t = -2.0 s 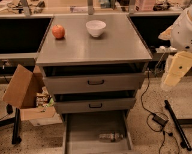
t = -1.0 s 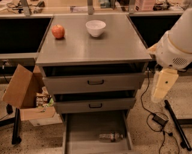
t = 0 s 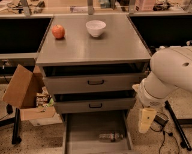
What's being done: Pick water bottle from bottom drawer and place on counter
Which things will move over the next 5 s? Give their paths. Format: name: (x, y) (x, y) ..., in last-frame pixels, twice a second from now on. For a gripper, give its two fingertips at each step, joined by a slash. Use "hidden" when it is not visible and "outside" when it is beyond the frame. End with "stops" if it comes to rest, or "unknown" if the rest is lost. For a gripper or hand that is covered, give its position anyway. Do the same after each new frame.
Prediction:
robot gripper: (133, 87)/(142, 131) (131, 97)/(137, 139) (129, 103)/(133, 143) (126, 108)/(129, 146) (122, 116)/(125, 150) (119, 122)/(122, 153) (118, 123)/(121, 153) (113, 125)/(118, 153) (111, 125)/(116, 153) (110, 125)/(115, 152) (109, 124)/(114, 150)

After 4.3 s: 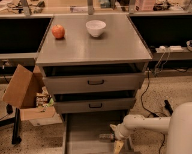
clear plastic water bottle: (111, 137) (111, 137) (111, 137) (111, 137) (111, 137) (111, 136) (111, 135) (109, 130) (108, 126) (109, 123) (108, 121)
robot gripper: (110, 125)/(116, 153) (109, 124)/(114, 151) (108, 123)/(113, 149) (108, 122)/(113, 147) (109, 124)/(112, 145) (109, 127)/(110, 142) (109, 129)/(110, 140) (107, 125)/(108, 134) (106, 121)/(108, 131) (106, 119)/(108, 128) (106, 115)/(109, 126)

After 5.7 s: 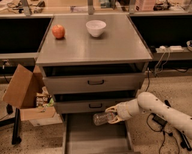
clear plastic water bottle: (108, 117) (107, 107) (106, 96) (106, 88) (107, 83) (105, 70) (104, 59) (108, 54) (109, 53) (113, 48) (119, 43)
robot gripper: (106, 111)/(109, 122) (104, 100)/(108, 113) (103, 90)/(107, 103) (102, 81)/(106, 95) (103, 76)/(107, 90) (101, 64)/(105, 78) (101, 52)/(105, 67) (105, 47)/(107, 62) (106, 46)/(108, 61) (112, 43)/(113, 56) (118, 39)/(118, 50)

